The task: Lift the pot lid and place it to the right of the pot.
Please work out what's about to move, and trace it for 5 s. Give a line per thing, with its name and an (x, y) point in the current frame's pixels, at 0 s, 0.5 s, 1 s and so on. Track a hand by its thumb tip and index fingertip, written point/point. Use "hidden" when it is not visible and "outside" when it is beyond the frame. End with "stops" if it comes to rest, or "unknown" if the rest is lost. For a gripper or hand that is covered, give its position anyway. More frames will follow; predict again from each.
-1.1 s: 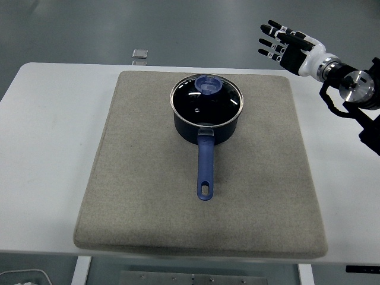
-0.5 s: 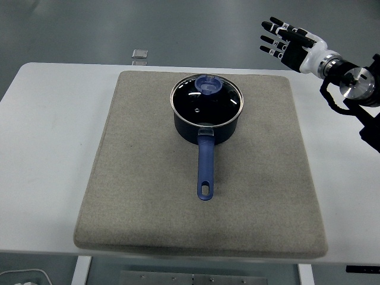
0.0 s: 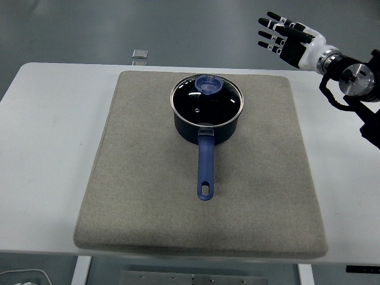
glass pot lid with blue knob: (207, 100) (207, 100) (207, 100) (207, 100) (207, 100) (207, 100) (207, 100) (207, 100) (207, 100) (208, 90) (244, 69)
black and white robot hand: (264, 23)/(268, 14) (254, 20)/(260, 6) (235, 37)/(240, 13) (219, 69)/(212, 34) (224, 89)/(198, 57) (222, 98)/(193, 70) (218, 100)/(191, 77) (218, 97)/(193, 77) (217, 97)/(194, 79) (220, 86)/(196, 67) (252, 65)/(235, 45)

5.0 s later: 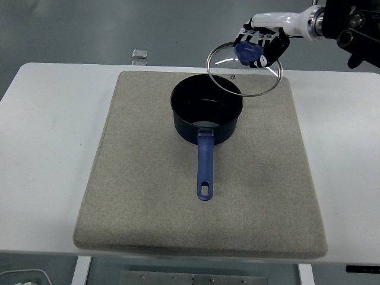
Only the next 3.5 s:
glass pot lid with blue knob: (244, 69) (274, 81) (280, 97) (273, 109) (268, 113) stops
black and white robot hand: (252, 65)/(235, 45) (282, 78)/(266, 58) (286, 95)/(273, 75) (278, 108)/(265, 88) (273, 111)/(259, 86) (260, 99)/(249, 67) (239, 59)/(236, 28) (255, 29)/(252, 9)

